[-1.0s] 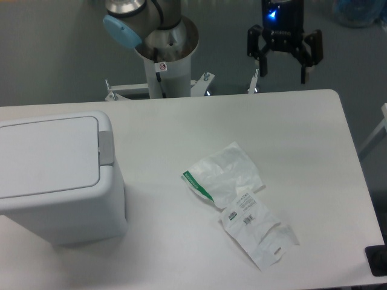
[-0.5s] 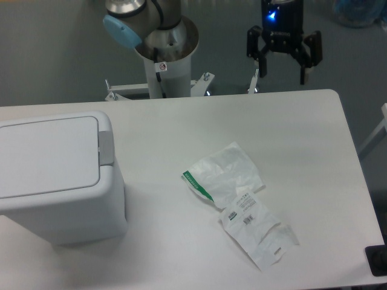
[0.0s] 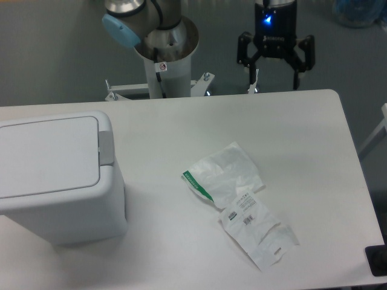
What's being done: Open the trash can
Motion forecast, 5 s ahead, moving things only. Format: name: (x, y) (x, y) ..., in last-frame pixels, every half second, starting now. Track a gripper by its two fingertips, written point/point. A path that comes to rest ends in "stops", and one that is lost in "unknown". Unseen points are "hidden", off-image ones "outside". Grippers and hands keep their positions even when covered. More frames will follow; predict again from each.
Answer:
gripper: (296, 87)/(255, 83) (270, 98)/(226, 96) (218, 112)/(172, 108) (182, 136)/(136, 124) (169, 156)/(125, 143) (158, 160)/(115, 146) (155, 163)/(112, 149) (155, 166)/(112, 151) (154, 168)/(111, 154) (154, 163)/(108, 149) (223, 154)/(177, 150)

